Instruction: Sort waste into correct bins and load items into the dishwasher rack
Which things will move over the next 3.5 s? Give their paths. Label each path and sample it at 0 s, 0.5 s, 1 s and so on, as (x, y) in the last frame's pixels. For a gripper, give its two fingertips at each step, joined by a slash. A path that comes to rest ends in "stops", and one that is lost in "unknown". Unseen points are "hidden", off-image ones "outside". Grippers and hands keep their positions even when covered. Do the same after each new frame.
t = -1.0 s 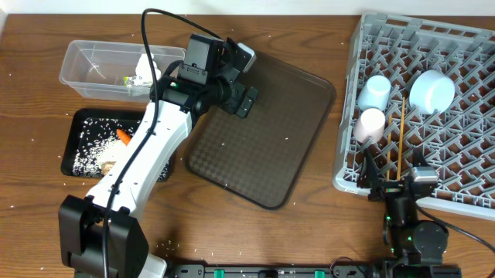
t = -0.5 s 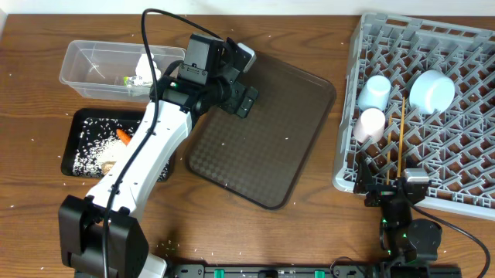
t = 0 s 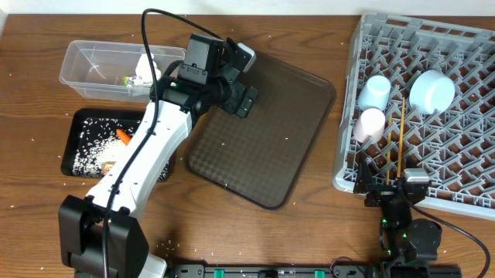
robot's left gripper: (225, 75)/(255, 96) (203, 102)/(234, 122) (158, 80)/(200, 91) (141, 136)/(183, 142) (138, 154)/(179, 158) (134, 156)/(175, 158) stops

